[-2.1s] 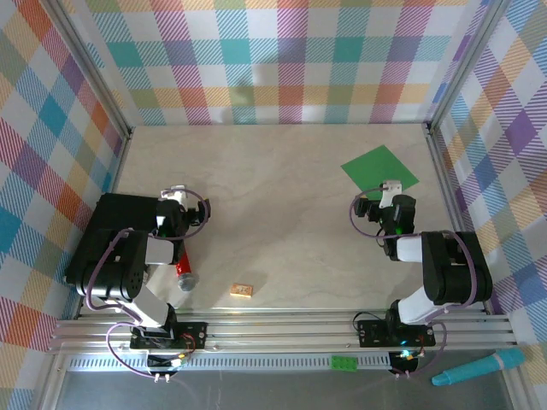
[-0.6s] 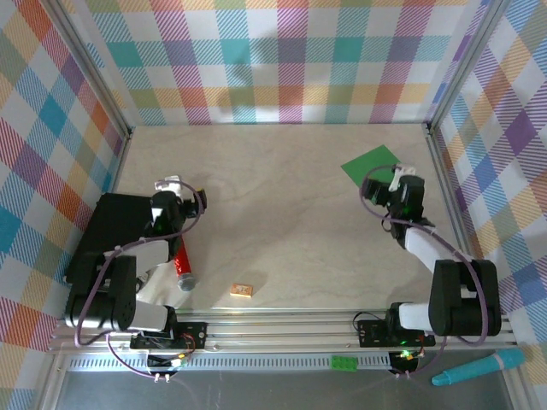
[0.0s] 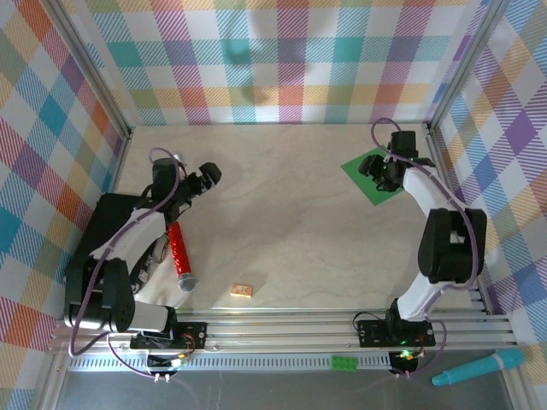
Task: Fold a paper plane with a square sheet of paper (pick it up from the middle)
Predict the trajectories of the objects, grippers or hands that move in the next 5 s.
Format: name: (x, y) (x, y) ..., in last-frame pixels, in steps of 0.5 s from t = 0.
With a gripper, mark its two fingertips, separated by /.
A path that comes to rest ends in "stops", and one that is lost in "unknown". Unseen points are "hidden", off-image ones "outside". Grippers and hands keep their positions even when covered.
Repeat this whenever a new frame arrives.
green paper sheet: (379, 174) (379, 174) (378, 176) (334, 199) (303, 214) (296, 217) (281, 222) (274, 225) stops
robot's left gripper: (195, 185)/(217, 171) (229, 198)/(250, 186) (238, 203)/(259, 191) (232, 207)/(255, 195) (229, 210)/(252, 197) (240, 213)/(263, 202) (250, 221)/(274, 212) (261, 220)/(289, 218) (264, 222)/(289, 225) (263, 224)/(286, 227) (263, 224)/(284, 227)
robot's right gripper: (364, 170)/(378, 180) (361, 173)/(370, 179) (358, 183)/(366, 188) (319, 212)/(329, 216) (305, 215)/(316, 218) (318, 213)/(328, 217) (292, 218)/(302, 221) (317, 198)/(337, 210) (324, 204)/(347, 218) stops

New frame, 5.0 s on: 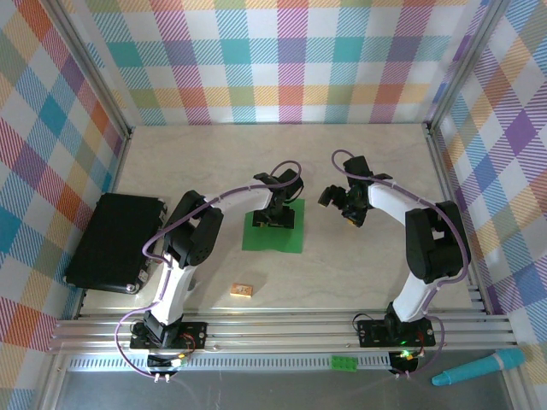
green paper sheet: (273, 225) (272, 226) (282, 224) (289, 223) (287, 224) (285, 224) (283, 223) (278, 224) stops
robot's left gripper: (263, 224)/(284, 227) (266, 222)/(275, 222) (287, 214)/(293, 211) (280, 224)/(286, 222) (277, 227)/(283, 224) (270, 227)/(281, 223) (262, 230)/(282, 226) (259, 230)/(278, 228) (258, 231)/(271, 231) stops
robot's right gripper: (324, 205)/(347, 219) (322, 202)/(345, 216) (311, 196)/(327, 207) (300, 218)/(304, 221) (296, 227)/(298, 228) (295, 228)/(298, 229) (293, 227)/(296, 229) (290, 225)/(293, 228) (295, 215)/(299, 217) (297, 215)/(301, 217) (300, 216)/(304, 218)

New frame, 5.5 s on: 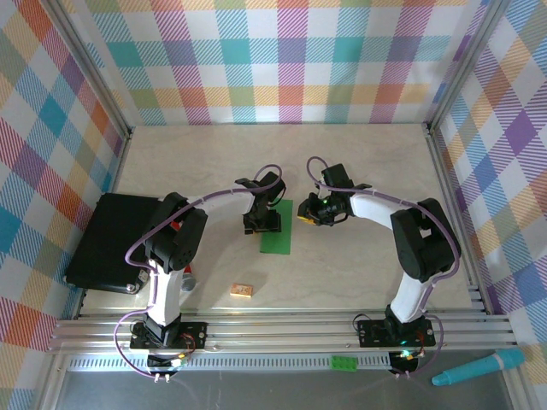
robot's left gripper: (256, 234)/(273, 234) (256, 235)/(273, 235) (256, 235)/(273, 235) (256, 235)/(273, 235) (257, 233)/(273, 233) (253, 227)/(268, 225) (278, 222)/(280, 221) (279, 225)/(279, 225) (256, 225)/(256, 225) (280, 218)/(280, 218) (256, 217)/(256, 217)
robot's right gripper: (298, 216)/(302, 219) (291, 224)/(293, 225) (286, 225)/(287, 225) stops

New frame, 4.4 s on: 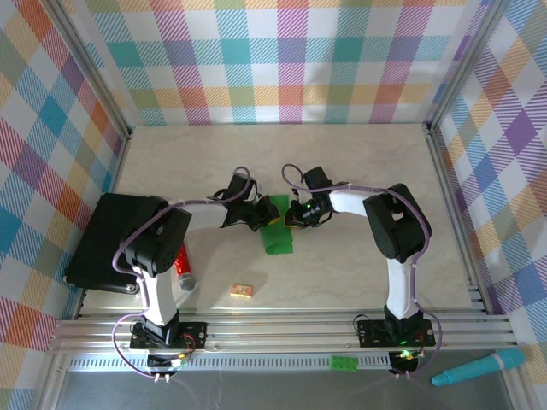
robot's left gripper: (279, 216)/(279, 216) (263, 218)/(263, 218) (262, 212)/(262, 212) (270, 213)/(270, 213) (252, 204)/(252, 204) (274, 205)/(274, 205) (261, 200)/(261, 200) (253, 192)/(253, 192) (271, 228)/(271, 228) (263, 232)/(263, 232) (264, 221)/(264, 221)

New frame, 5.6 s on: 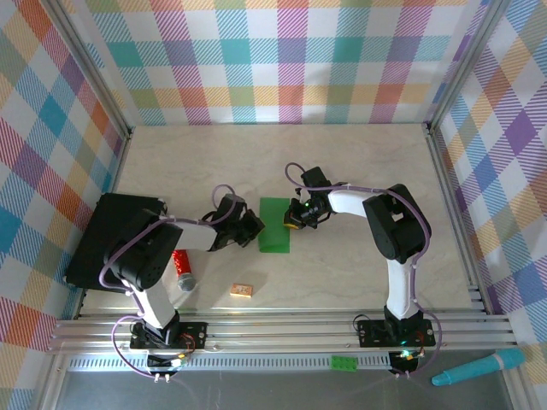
robot's left gripper: (261, 227)/(262, 227) (264, 227)/(264, 227) (264, 242)/(265, 242) (252, 243)/(252, 243) (267, 241)/(267, 241) (255, 247)/(256, 247) (256, 234)/(256, 234) (267, 224)/(268, 223) (269, 215)/(270, 214) (267, 218)/(267, 218) (266, 218)/(266, 218)
robot's right gripper: (288, 227)/(288, 227) (288, 227)/(288, 227) (288, 228)/(288, 228) (288, 227)/(289, 228) (288, 227)/(289, 228) (288, 227)/(289, 227) (288, 221)/(289, 221) (290, 216)/(294, 217) (298, 230)/(305, 234) (298, 237)/(305, 241) (295, 244)/(301, 247)

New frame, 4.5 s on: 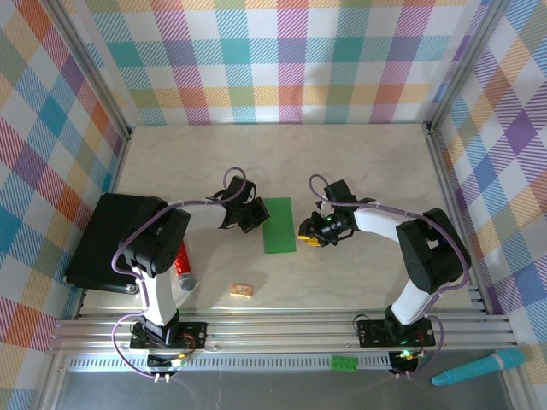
robot's right gripper: (298, 237)/(305, 241) (295, 244)/(301, 247) (293, 246)/(297, 248) (291, 247)/(294, 249) (291, 245)/(293, 246) (294, 246)/(295, 246) (286, 236)/(287, 237) (278, 234)/(278, 234) stops

